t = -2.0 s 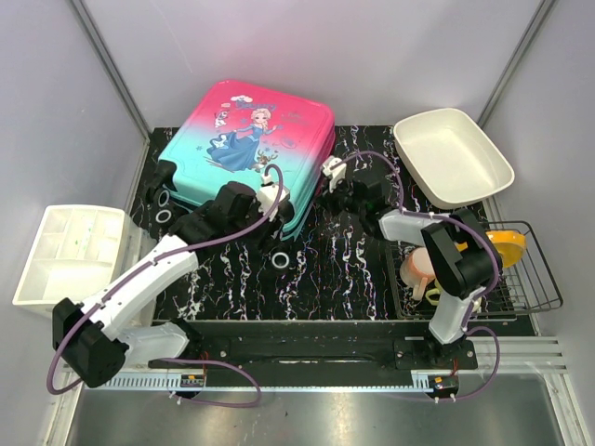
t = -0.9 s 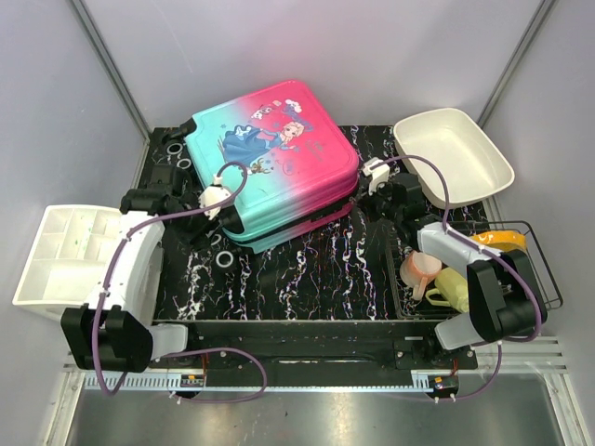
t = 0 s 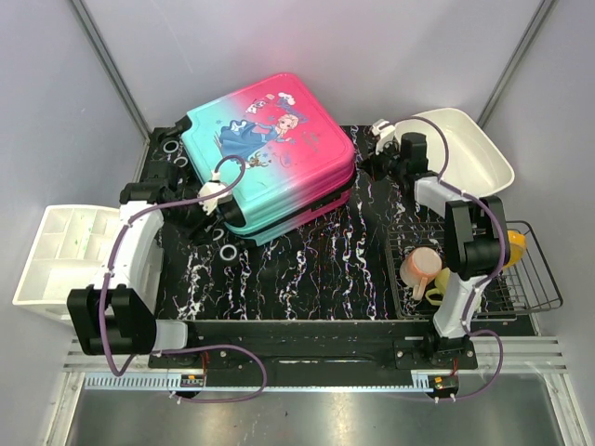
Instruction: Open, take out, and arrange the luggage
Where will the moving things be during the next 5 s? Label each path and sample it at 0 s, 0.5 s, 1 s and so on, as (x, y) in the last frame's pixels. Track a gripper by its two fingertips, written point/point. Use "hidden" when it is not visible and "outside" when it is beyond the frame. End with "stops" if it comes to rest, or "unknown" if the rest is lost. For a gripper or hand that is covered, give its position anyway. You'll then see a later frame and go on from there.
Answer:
pink and teal suitcase: (267, 160) (265, 159) (264, 163) (252, 175) (254, 175) stops
robot's left gripper: (202, 229)/(210, 241) (198, 225)/(206, 237) (175, 159)/(201, 166) (178, 169)/(201, 166) (183, 165)/(204, 164) (187, 159)/(207, 163) (269, 135)/(282, 152) (223, 142)/(239, 157) (222, 145)/(238, 159) (218, 149)/(235, 163) (211, 153)/(228, 165)
robot's right gripper: (361, 164)/(361, 164) (348, 156)/(348, 156) (346, 169)/(346, 169) (334, 203)/(334, 203) (338, 171)/(338, 171) (333, 170)/(333, 170) (339, 195)/(339, 195) (338, 194)/(342, 191) (347, 195)/(359, 178) (342, 185)/(350, 171) (336, 190)/(341, 177)

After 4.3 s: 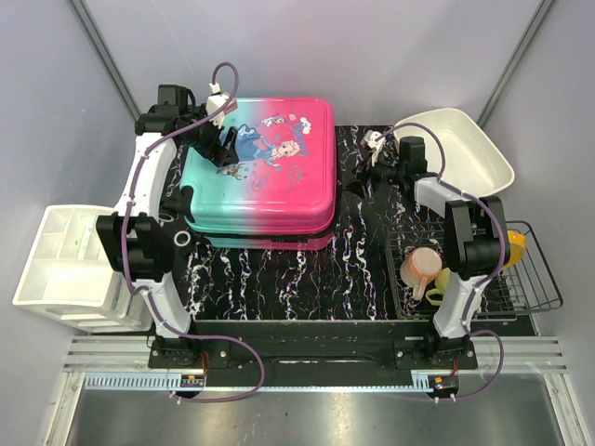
robot's left gripper: (220, 147)/(237, 161) (212, 152)/(230, 166) (205, 153)/(223, 165) (193, 158)/(213, 157) (219, 135)/(239, 141) (172, 149)/(200, 141) (158, 168)/(182, 150) (158, 158)/(181, 141) (160, 152)/(179, 140) (169, 142)/(193, 132) (216, 101)/(241, 125)
robot's right gripper: (343, 187)/(352, 172) (336, 188)/(342, 174) (336, 187)/(337, 184) (335, 191)/(335, 191) (339, 217)/(339, 217) (306, 233)/(306, 233) (330, 210)/(330, 210) (350, 187)/(350, 187) (357, 175)/(357, 175) (359, 171)/(359, 171) (339, 195)/(339, 195)

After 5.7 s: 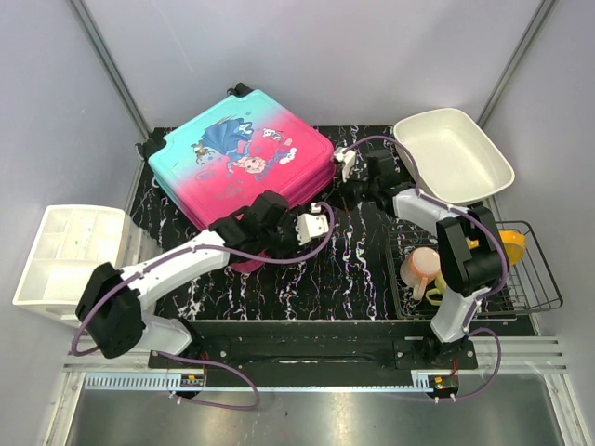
pink and teal suitcase: (242, 177) (242, 177) (242, 177) (244, 179) (256, 188) (255, 192) (251, 186) (259, 180) (262, 185) stops
robot's left gripper: (300, 233)/(306, 259) (303, 225)/(314, 246) (303, 224)/(315, 237) (305, 234)/(305, 236) (291, 269)/(291, 273) (288, 272)/(287, 277) (287, 258)/(279, 288) (302, 215)/(300, 251) (202, 114)/(233, 134) (158, 121)/(184, 114) (156, 141)/(183, 133)
robot's right gripper: (324, 202)/(324, 202) (328, 200)/(328, 200) (329, 199)/(329, 199) (336, 198)/(336, 198) (352, 224)/(352, 224) (342, 215)/(342, 215) (339, 201)/(339, 201) (349, 186)/(349, 186) (356, 153)/(376, 146) (354, 183)/(372, 175) (333, 220)/(349, 210)

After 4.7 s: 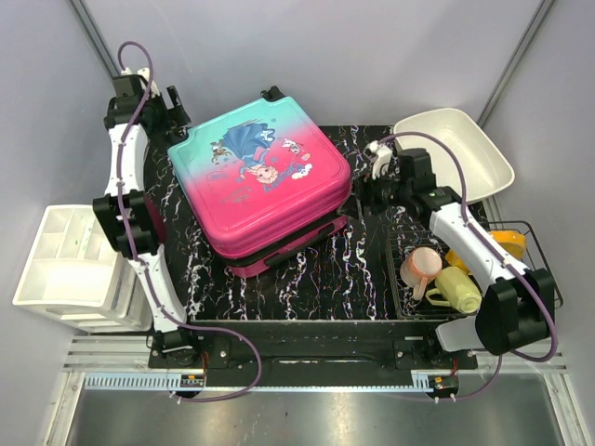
pink and teal suitcase: (262, 185) (260, 185) (284, 171) (301, 162) (305, 160) (302, 162) (298, 167) (300, 165) (303, 158) (302, 157) (298, 151)
robot's left gripper: (161, 129)/(187, 120) (159, 144)/(181, 138) (169, 178)/(187, 170) (206, 186)/(233, 178) (212, 182)/(229, 209) (236, 200)/(241, 222) (217, 217)/(221, 234) (226, 166)/(233, 179) (228, 135)/(236, 145) (226, 131)/(234, 140) (224, 119)/(232, 127)
robot's right gripper: (339, 210)/(356, 201) (332, 218)/(349, 209) (353, 170)/(372, 163) (370, 124)/(393, 115) (378, 138)/(402, 129) (377, 167)/(391, 164) (365, 193)/(379, 188) (372, 190)/(390, 176) (337, 205)/(350, 186) (326, 176)/(342, 154) (322, 147)/(342, 125)

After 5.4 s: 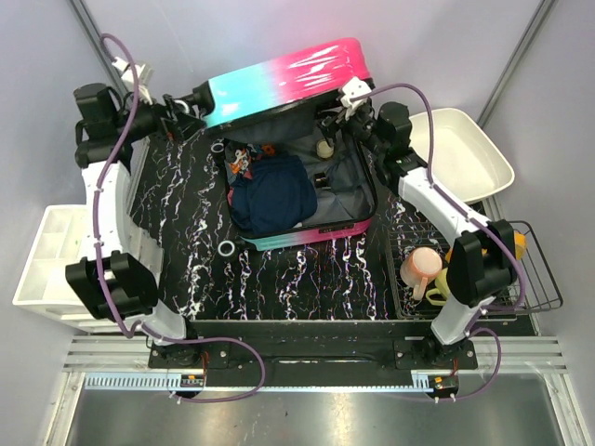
pink and teal suitcase: (294, 144) (286, 133) (286, 123) (290, 123) (299, 127) (301, 130) (293, 130) stops
white plastic drawer organizer: (87, 269) (87, 269) (87, 269) (87, 269) (87, 269) (87, 269) (87, 269) (87, 269) (89, 267) (101, 254) (119, 222)
small cream jar with gold lid: (324, 149) (324, 149) (324, 149) (327, 151) (335, 161) (342, 170) stops
robot's left gripper: (183, 114)/(205, 121) (181, 141)/(205, 156) (250, 201)/(260, 232) (289, 235)/(291, 257) (280, 254)/(279, 256) (273, 237)/(276, 261) (206, 165)/(232, 186) (130, 200)/(165, 203) (79, 227)/(114, 223) (107, 233)/(114, 232) (119, 186)/(124, 186)
robot's right gripper: (316, 120)/(339, 98) (315, 87)/(343, 67) (319, 57)/(350, 41) (323, 55)/(354, 39) (352, 57)/(382, 43) (348, 82)/(375, 66) (346, 103)/(373, 82) (341, 133)/(364, 113) (343, 169)/(362, 151) (346, 184)/(364, 167) (345, 186)/(364, 169)

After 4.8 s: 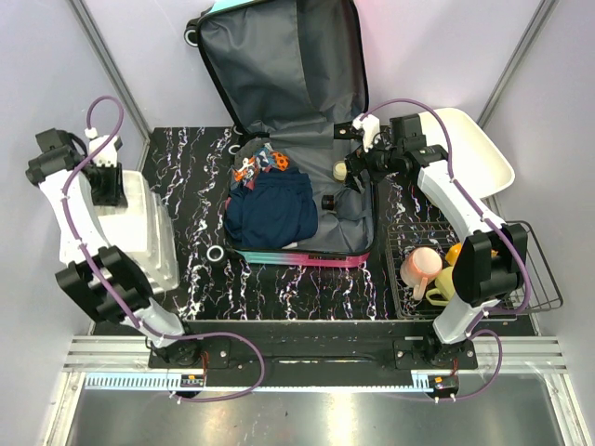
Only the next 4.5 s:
white plastic drawer organizer: (120, 232) (118, 203) stops
small cream jar with gold lid: (342, 170) (342, 170) (342, 170) (342, 170) (342, 172) (343, 173) (329, 143) (310, 104) (295, 122) (289, 142)
robot's left gripper: (120, 202)/(125, 203) (115, 158)/(137, 165) (95, 128)/(133, 143) (142, 170)/(174, 182) (145, 169)/(177, 179) (146, 170)/(178, 179) (150, 164)/(182, 171) (176, 130)/(205, 149) (246, 138)/(271, 178) (265, 131)/(291, 169)
robot's right gripper: (345, 185)/(364, 167) (346, 191)/(364, 174) (347, 197)/(362, 178) (338, 173)/(359, 158) (333, 173)/(353, 161) (336, 180)/(353, 170) (334, 177)/(346, 170) (307, 112)/(315, 107) (300, 132)/(298, 130) (297, 152)/(292, 146)

